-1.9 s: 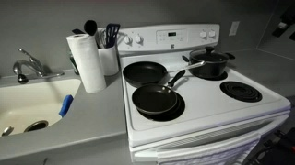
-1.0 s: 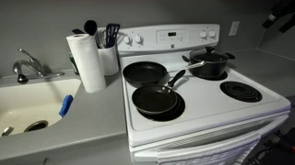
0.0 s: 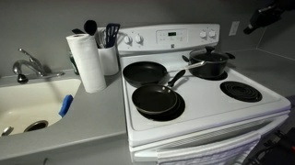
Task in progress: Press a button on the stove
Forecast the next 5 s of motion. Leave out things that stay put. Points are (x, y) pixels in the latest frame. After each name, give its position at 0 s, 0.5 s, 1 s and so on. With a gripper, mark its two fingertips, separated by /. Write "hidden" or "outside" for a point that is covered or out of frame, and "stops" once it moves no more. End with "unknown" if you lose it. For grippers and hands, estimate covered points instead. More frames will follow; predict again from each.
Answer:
black robot gripper: (245, 32)/(247, 33) (240, 30)/(242, 32) (237, 31)/(239, 33) (227, 31)/(228, 32) (217, 31)/(218, 32) (208, 30)/(209, 32) (201, 30)/(203, 31) (195, 29)/(196, 31) (194, 30)/(196, 32) (194, 31)/(195, 33) (194, 34)/(195, 35)

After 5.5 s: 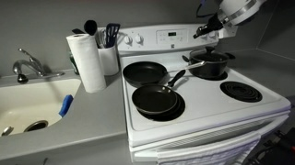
black robot gripper: (194, 37)/(195, 38) (189, 40)/(190, 42) (183, 38)/(184, 40) (181, 38)/(183, 40) (181, 38)/(183, 39) (181, 38)/(183, 40) (181, 38)/(183, 40) (180, 38)/(182, 40) (176, 38)/(177, 40) (178, 40)/(180, 41) (182, 39)/(184, 41)

